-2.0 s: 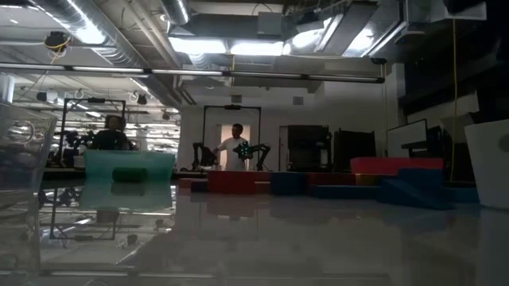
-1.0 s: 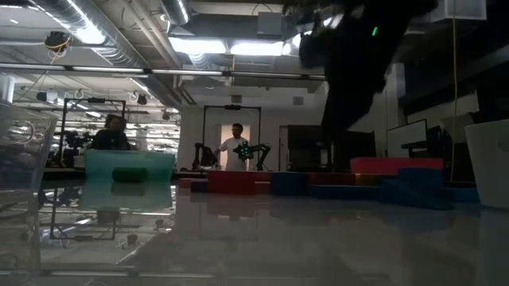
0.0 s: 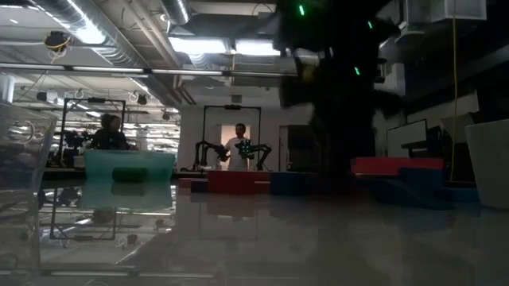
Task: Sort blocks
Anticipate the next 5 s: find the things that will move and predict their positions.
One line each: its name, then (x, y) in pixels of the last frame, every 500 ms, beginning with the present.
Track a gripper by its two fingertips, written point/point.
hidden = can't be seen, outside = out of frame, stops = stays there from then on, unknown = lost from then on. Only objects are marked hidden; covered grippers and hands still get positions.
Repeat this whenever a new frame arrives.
flat blue plank: (338, 184) (316, 87) (353, 102) (372, 117) (386, 132) (391, 137) hidden hidden hidden hidden hidden
robot's left gripper: outside outside (87, 44)/(70, 27) (191, 40)/(193, 30) (253, 64)/(261, 56) (254, 116)/(260, 112) (241, 141)/(242, 139) (235, 163)/(235, 164) (234, 181)/(233, 182) (241, 133)/(241, 133) outside
robot's right gripper: (327, 177)/(323, 176) (305, 81)/(303, 84) (347, 99)/(346, 98) (388, 136)/(389, 135) (390, 140)/(393, 139) (385, 141)/(389, 140) (384, 142)/(390, 139) (382, 142)/(390, 140) (375, 140)/(383, 140) (356, 121)/(358, 124) (334, 105)/(329, 111)

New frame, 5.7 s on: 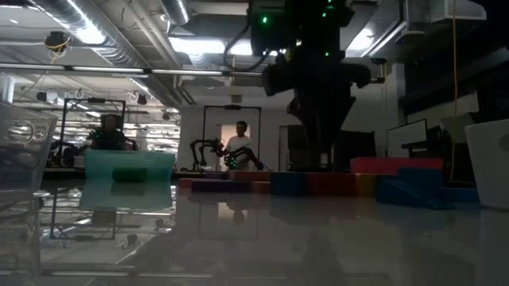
red arch block: (332, 184) (332, 184) (326, 165) (306, 125) (261, 67) (262, 63) (244, 40) (240, 35) (225, 36) (184, 39) (151, 41)
robot's left gripper: outside outside outside (120, 62)/(114, 55) (202, 52)/(199, 51) (228, 36)/(217, 45) (232, 28)/(216, 39) (231, 27)/(222, 33) (230, 27)/(223, 32) (220, 40)/(214, 41) (59, 7)/outside
robot's right gripper: (325, 147)/(316, 149) (331, 172)/(321, 172) (324, 176)/(323, 176) (295, 111)/(295, 111) (260, 59)/(260, 60) (262, 52)/(262, 54) (232, 27)/(231, 30) (232, 28)/(232, 31) (232, 30)/(231, 38) (268, 44)/(266, 56) (309, 54)/(304, 65)

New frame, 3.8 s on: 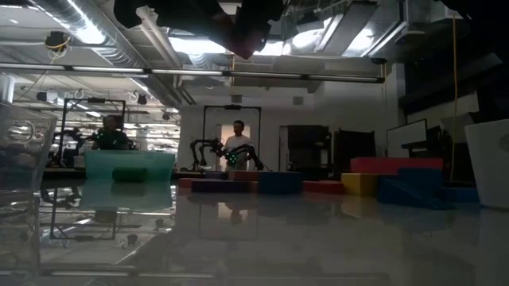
red arch block: (241, 35) (200, 38) (159, 41) hidden hidden hidden hidden hidden hidden hidden hidden
blue triangular block: (412, 195) (412, 195) (412, 195) (412, 195) (412, 195) (412, 195) (412, 195) (411, 195) (377, 163) (333, 113) (336, 110)
robot's left gripper: (230, 28)/(222, 33) (228, 31)/(221, 34) (183, 47)/(175, 37) outside outside outside outside outside outside (187, 51)/(177, 28) (213, 79)/(208, 66)
robot's right gripper: (232, 33)/(232, 36) (244, 38)/(243, 52) (308, 55)/(303, 65) (309, 54)/(305, 66) (310, 33)/(316, 52) (384, 72)/(385, 84) (425, 180)/(436, 177) (391, 203)/(405, 199) (368, 165)/(375, 166) (325, 100)/(328, 101) (348, 116)/(353, 116)

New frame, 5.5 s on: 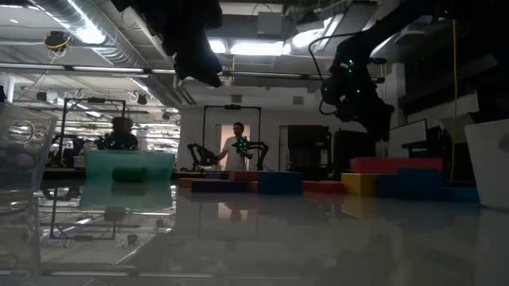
small yellow block: hidden hidden hidden hidden hidden hidden hidden (359, 99) (409, 38) hidden hidden
robot's left gripper: (219, 84)/(219, 72) (229, 77)/(230, 64) (228, 77)/(230, 65) (228, 77)/(229, 65) (228, 77)/(229, 65) (228, 78)/(229, 65) (228, 77)/(229, 65) (229, 76)/(229, 65) (230, 76)/(229, 65) (230, 76)/(230, 64) (232, 73)/(232, 62)
robot's right gripper: (382, 138)/(390, 137) (364, 124)/(374, 131) (362, 135)/(360, 140) (366, 156)/(362, 160) (367, 170)/(363, 172) (353, 173)/(351, 174) (364, 179)/(363, 180) (358, 90)/(360, 99) (446, 29)/(441, 38) outside outside

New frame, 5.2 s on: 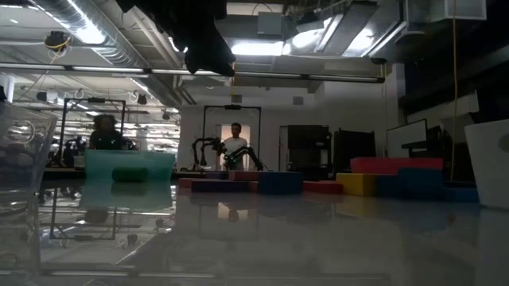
yellow rectangular block: (355, 184) (355, 184) (355, 184) (355, 184) (355, 184) (355, 184) (355, 184) (371, 107) hidden hidden hidden
robot's right gripper: outside outside outside (332, 107)/(350, 113) (336, 152)/(356, 153) (345, 178)/(364, 176) (342, 178)/(351, 178) (348, 109)/(355, 112) outside outside outside

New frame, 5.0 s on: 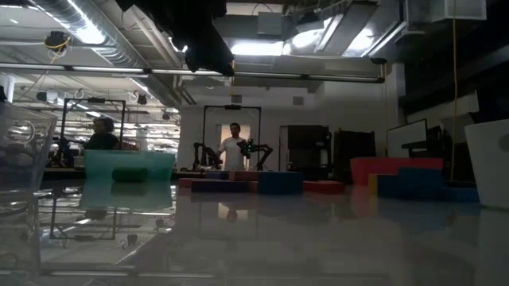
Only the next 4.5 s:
blue rectangular block: (280, 183) (280, 183) (283, 182) (292, 180) (317, 179) (384, 188) (384, 188) (384, 188) (384, 188) (376, 186)
thick blue block: (420, 182) (420, 182) (420, 182) (420, 182) (425, 183) (448, 185) stops
robot's left gripper: (232, 72)/(231, 61) (265, 118)/(269, 108) (270, 165)/(277, 163) (269, 183)/(278, 185) (279, 175)/(282, 175) (287, 162)/(289, 162) (286, 90)/(289, 86) (226, 51)/(226, 47) (204, 64)/(204, 60) (196, 55)/(195, 50)
robot's right gripper: outside outside outside outside outside outside (507, 19)/(466, 42) (377, 93)/(361, 103) (383, 144)/(363, 149) (390, 193)/(374, 192)

